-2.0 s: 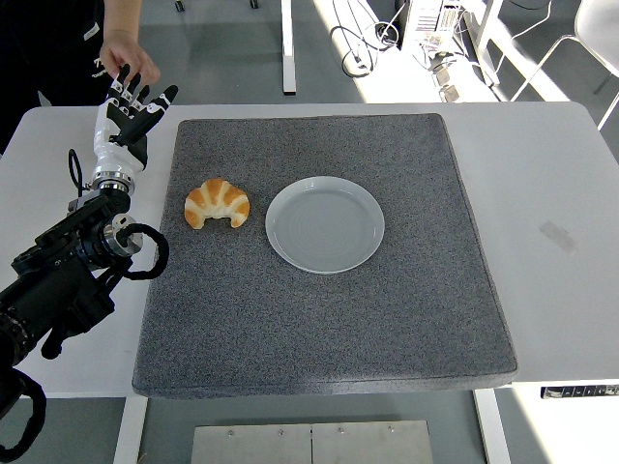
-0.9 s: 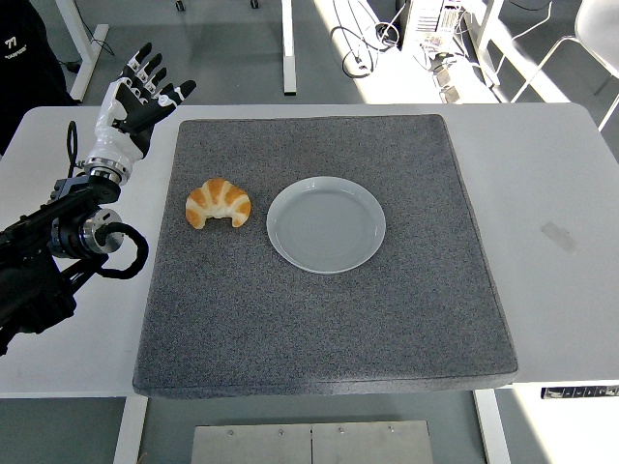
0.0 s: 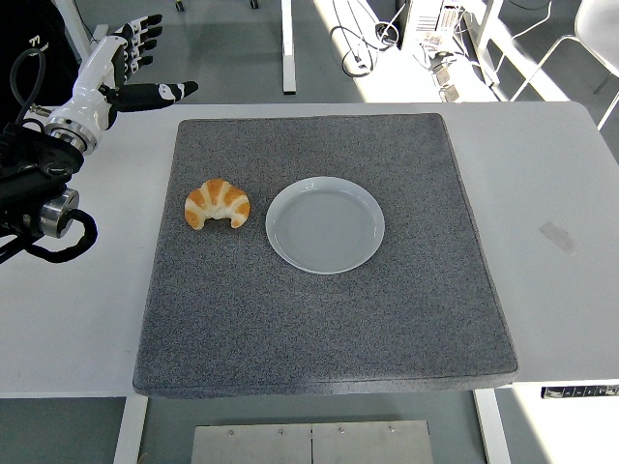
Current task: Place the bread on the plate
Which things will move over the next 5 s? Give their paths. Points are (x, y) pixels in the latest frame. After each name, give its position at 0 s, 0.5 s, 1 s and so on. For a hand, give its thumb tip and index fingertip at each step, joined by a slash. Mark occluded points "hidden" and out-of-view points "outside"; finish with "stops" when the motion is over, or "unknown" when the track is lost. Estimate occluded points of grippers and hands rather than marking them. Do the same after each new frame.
golden croissant: (218, 202) (218, 202) (218, 202) (218, 202) (218, 202) (218, 202) (218, 202) (218, 202) (219, 204) (218, 204) (206, 170)
white and black robot hand: (196, 86)/(161, 17) (210, 159)/(201, 84) (197, 177)/(198, 103) (192, 200)/(200, 131) (193, 211)/(204, 145) (199, 215)/(213, 151) (212, 220)/(228, 159) (215, 222)/(231, 167) (216, 219)/(230, 182) (215, 217)/(229, 183) (204, 182)/(218, 149)
human hand: outside (70, 42)/(83, 48) (27, 43)/(38, 51) (38, 44)/(49, 53) (29, 46)/(41, 56) (39, 47)/(49, 56) (35, 47)/(46, 57) (35, 47)/(46, 57) (31, 51)/(43, 60) (12, 56)/(24, 64) (5, 58)/(16, 66)

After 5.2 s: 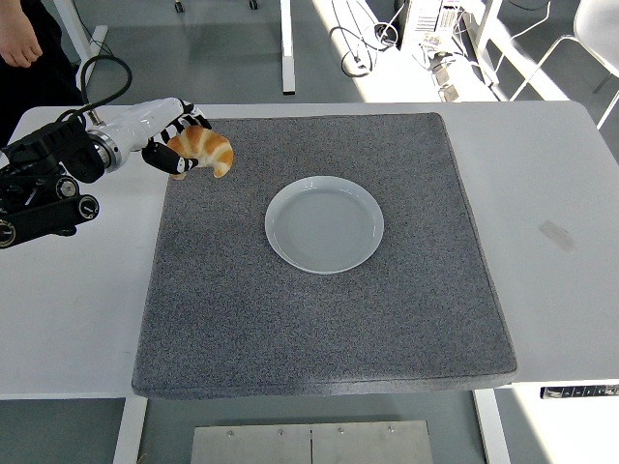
golden croissant: (199, 150) (206, 113) (251, 117) (310, 155) (327, 194) (322, 205) (317, 210) stops
white and black robot hand: (197, 162)/(211, 129) (204, 127)/(216, 90) (248, 130)/(265, 94) (307, 168)/(327, 133) (323, 204)/(344, 173) (318, 215)/(338, 185) (313, 221)/(333, 191) (313, 224)/(334, 186) (315, 220)/(338, 165) (315, 178)/(326, 112) (285, 94)/(261, 24)

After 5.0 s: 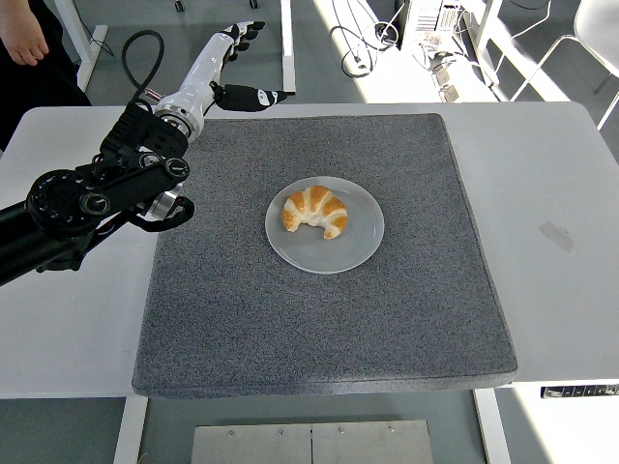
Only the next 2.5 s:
white and black robot hand: (287, 95)/(264, 24) (230, 72)/(188, 17) (200, 82)/(152, 42) (192, 86)/(147, 56) (197, 84)/(154, 60) (192, 89)/(153, 71)

